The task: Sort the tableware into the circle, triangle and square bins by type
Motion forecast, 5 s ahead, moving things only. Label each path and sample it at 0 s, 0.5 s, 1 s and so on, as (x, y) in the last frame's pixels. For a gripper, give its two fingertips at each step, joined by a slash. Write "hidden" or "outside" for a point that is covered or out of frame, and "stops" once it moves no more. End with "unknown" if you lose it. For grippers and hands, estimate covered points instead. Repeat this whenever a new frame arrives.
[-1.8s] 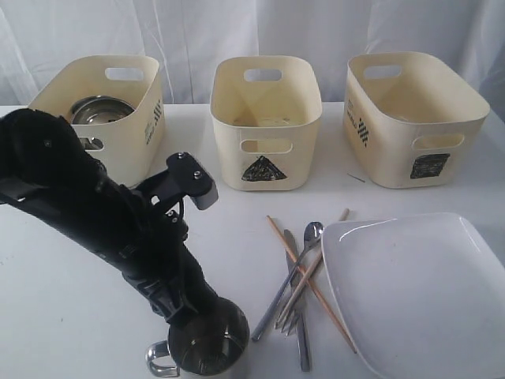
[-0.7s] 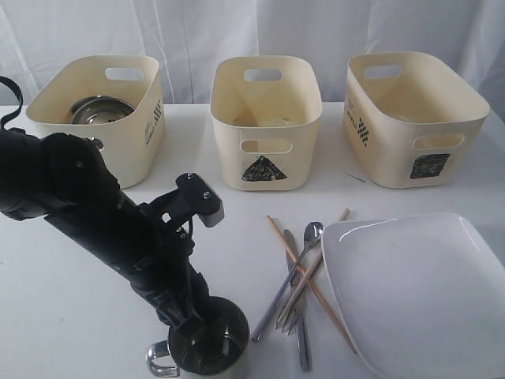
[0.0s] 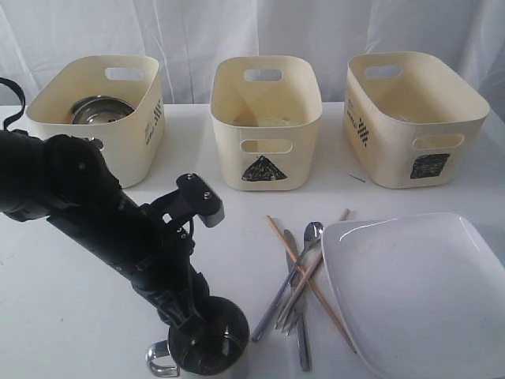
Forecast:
steel mug: (205, 347) (204, 344) (203, 315) (138, 160) (77, 25) (98, 47) (106, 58) (115, 69) (117, 80) (125, 83) (129, 83)
robot's left gripper: (225, 234)/(252, 268) (228, 243)/(249, 270) (235, 231)/(240, 237) (171, 86)/(179, 93) outside outside outside outside (113, 9)/(120, 10) (105, 4)/(136, 6) outside

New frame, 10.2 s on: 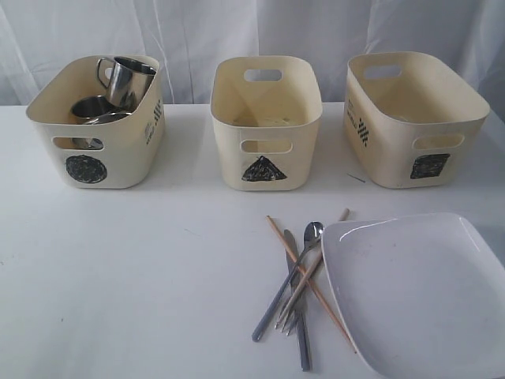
robot's right gripper: outside outside outside outside outside outside outside outside outside (458, 258)/(491, 254) (374, 243)/(409, 247)

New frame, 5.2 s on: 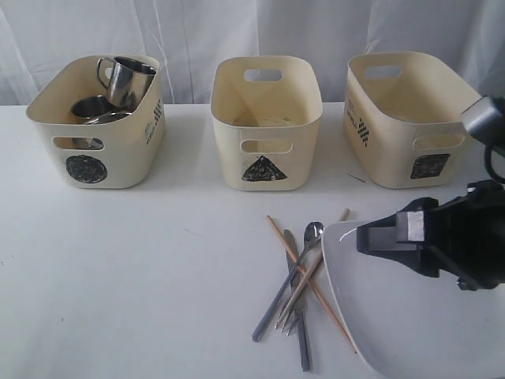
robot's right gripper: (358, 244)/(391, 249) (282, 278)/(316, 274) (285, 277)/(318, 265) (305, 284)/(326, 255) (306, 286)/(339, 273) (320, 322)/(351, 301) (297, 302)/(321, 273) (256, 263)/(278, 237) (257, 245)/(278, 223) (264, 240)/(285, 220) (262, 244)/(282, 224)

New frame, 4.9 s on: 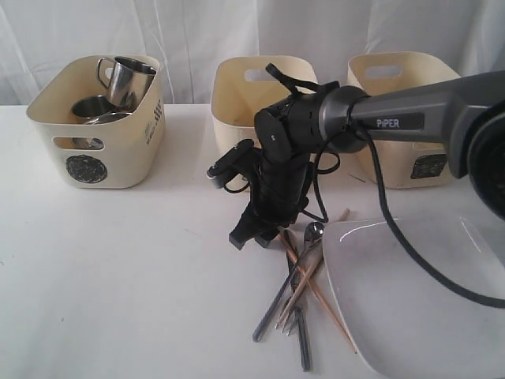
wooden chopstick: (311, 283) (308, 276) (259, 257) (223, 225) (213, 172) (203, 114) (224, 79) (262, 53) (288, 65) (295, 75) (284, 92)
wooden chopstick: (313, 265) (315, 265) (294, 239) (342, 272) (351, 274) stops
long steel spoon: (290, 276) (290, 276) (252, 265) (304, 306) (297, 313) stops
steel fork: (300, 298) (300, 298) (299, 292) (294, 279) stops
white square plate: (421, 295) (421, 295) (438, 279) stops
robot's right gripper: (261, 242)/(281, 223) (267, 241)/(276, 233) (209, 210)/(212, 208) (179, 171)/(183, 169) (167, 117)/(171, 116) (158, 31)/(163, 29) (181, 22)/(186, 20) outside outside outside (281, 2)/(286, 1)

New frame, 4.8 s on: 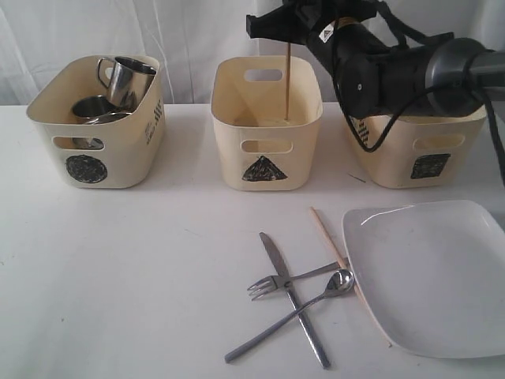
wooden chopstick: (288, 84) (276, 107) (264, 131) (259, 144) stops
robot's right gripper: outside (269, 41)/(274, 40) (259, 58)/(274, 55) (269, 74)/(285, 71) (294, 282)/(300, 264) (302, 305)/(309, 275) (324, 323)/(323, 291) (317, 310)/(309, 279) (320, 321)/(310, 291) (323, 326)/(313, 297) (318, 319)/(310, 297)

